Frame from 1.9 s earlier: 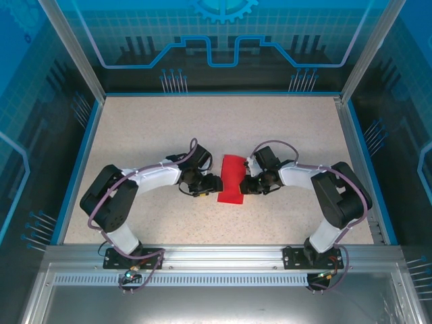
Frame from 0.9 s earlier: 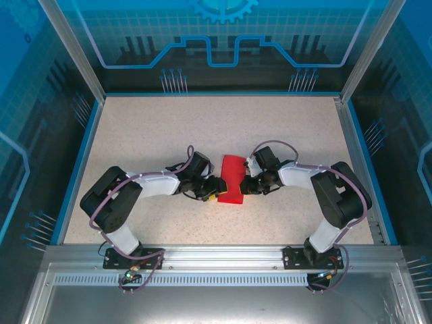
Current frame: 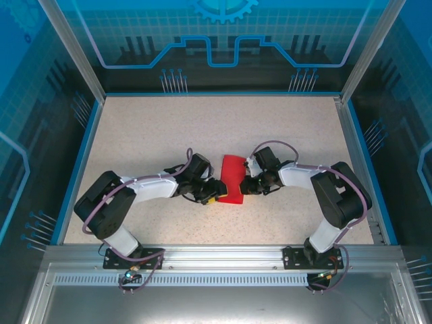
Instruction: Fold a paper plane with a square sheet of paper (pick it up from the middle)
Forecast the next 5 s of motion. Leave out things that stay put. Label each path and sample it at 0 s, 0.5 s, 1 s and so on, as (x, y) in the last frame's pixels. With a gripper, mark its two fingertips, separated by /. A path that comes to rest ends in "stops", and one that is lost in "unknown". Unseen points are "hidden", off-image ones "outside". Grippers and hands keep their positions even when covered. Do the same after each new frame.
robot's left gripper: (218, 199)/(226, 195) (217, 202)/(225, 197) (219, 201)/(222, 200) (222, 197)/(222, 197) (226, 191)/(226, 191) (232, 187)/(232, 187) (238, 184)/(238, 184) (240, 184)/(240, 184) (242, 185)/(242, 185) stops
robot's right gripper: (241, 192)/(243, 192) (241, 192)/(243, 192) (241, 192)/(243, 192) (241, 192)/(243, 192) (240, 191)/(244, 191) (244, 184)/(247, 184) (243, 174)/(246, 175) (246, 170)/(248, 171) (250, 179)/(253, 180) (251, 176)/(253, 176) (251, 174)/(253, 175)

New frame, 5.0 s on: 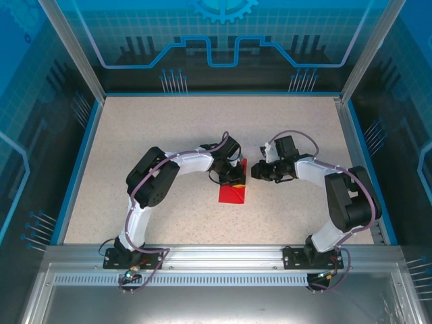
robot's left gripper: (243, 186)/(243, 186) (244, 186)/(244, 186) (244, 186)/(244, 186) (244, 186)/(244, 186) (244, 186)/(244, 186) (245, 187)/(246, 186) (243, 184)/(248, 183) (236, 167)/(244, 166) (230, 181)/(235, 181) (238, 191)/(241, 191) (237, 192)/(240, 192)
robot's right gripper: (251, 174)/(253, 175) (251, 179)/(254, 180) (248, 195)/(249, 195) (241, 198)/(242, 198) (242, 200)/(243, 200) stops

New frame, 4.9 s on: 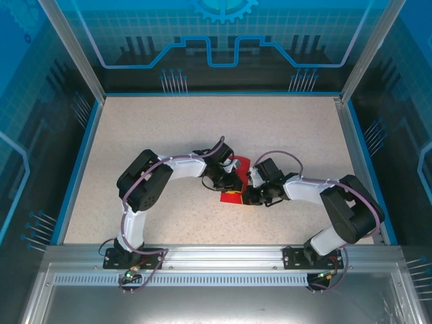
robot's left gripper: (237, 192)/(240, 192) (235, 187)/(238, 187) (229, 178)/(232, 178) (221, 167)/(225, 167) (233, 180)/(236, 180) (235, 189)/(238, 189) (236, 188)/(239, 188) (235, 187)/(238, 187) (234, 186)/(238, 186) (234, 177)/(237, 177) (231, 178)/(235, 178)

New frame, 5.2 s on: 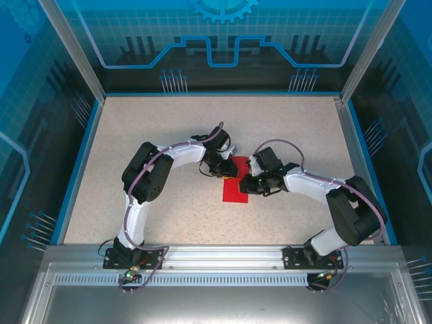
red folded paper: (236, 179) (236, 179) (236, 179) (237, 180) (238, 181) (237, 181) (237, 179) (236, 177) (240, 173) (243, 169) (239, 162)
robot's left gripper: (231, 178)/(235, 178) (229, 174)/(235, 174) (221, 174)/(232, 172) (228, 183)/(238, 180) (228, 186)/(238, 184) (233, 181)/(237, 180) (234, 181)/(234, 181) (236, 174)/(237, 174) (237, 171)/(237, 170) (238, 160)/(239, 160) (239, 152)/(239, 152)
robot's right gripper: (240, 189)/(243, 190) (239, 188)/(243, 188) (241, 191)/(245, 191) (244, 193)/(246, 193) (246, 193)/(247, 193) (246, 193)/(247, 193) (245, 190)/(248, 191) (237, 189)/(245, 187) (245, 182)/(257, 182) (242, 176)/(251, 184) (243, 163)/(246, 173)

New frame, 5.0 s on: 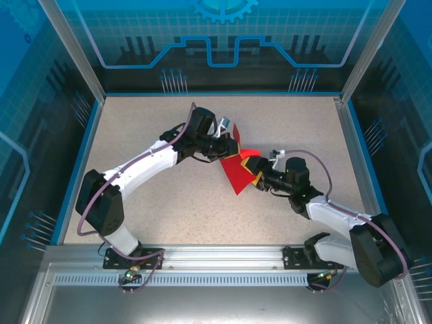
red folded paper: (239, 162) (240, 161) (240, 161) (240, 161) (247, 159) (248, 158) (239, 171) (232, 181) (232, 184) stops
robot's left gripper: (239, 152)/(239, 152) (234, 156)/(234, 156) (232, 158)/(232, 158) (229, 160)/(233, 158) (222, 161)/(232, 157) (209, 157)/(222, 152) (193, 151)/(205, 145) (192, 153)/(205, 147) (199, 161)/(210, 154) (215, 173)/(227, 168) (214, 179)/(222, 177)
robot's right gripper: (243, 163)/(246, 172) (247, 158)/(249, 166) (247, 160)/(248, 165) (248, 163)/(248, 164) (253, 162)/(254, 162) (262, 165)/(263, 165) (246, 176)/(246, 176) (229, 193)/(231, 191) (222, 198)/(231, 191) (235, 187)/(245, 184) (245, 186)/(254, 185)

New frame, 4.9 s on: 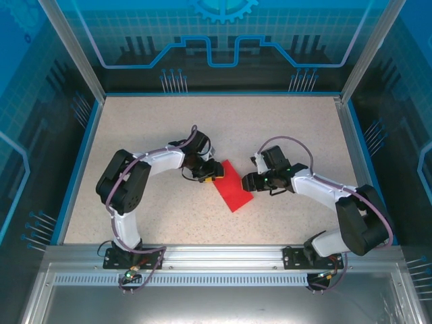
robot's left gripper: (214, 180)/(222, 177) (216, 177)/(222, 175) (218, 172)/(225, 171) (217, 174)/(226, 175) (217, 190)/(229, 197) (226, 197)/(237, 208) (230, 192)/(239, 201) (234, 196)/(234, 196) (227, 195)/(227, 195) stops
robot's right gripper: (244, 185)/(253, 184) (243, 192)/(248, 192) (242, 194)/(242, 194) (239, 194)/(240, 194) (234, 187)/(240, 189) (234, 184)/(238, 186) (234, 183)/(236, 184) (235, 184)/(237, 185) (235, 183)/(240, 186) (236, 165)/(240, 166) (233, 174)/(235, 174)

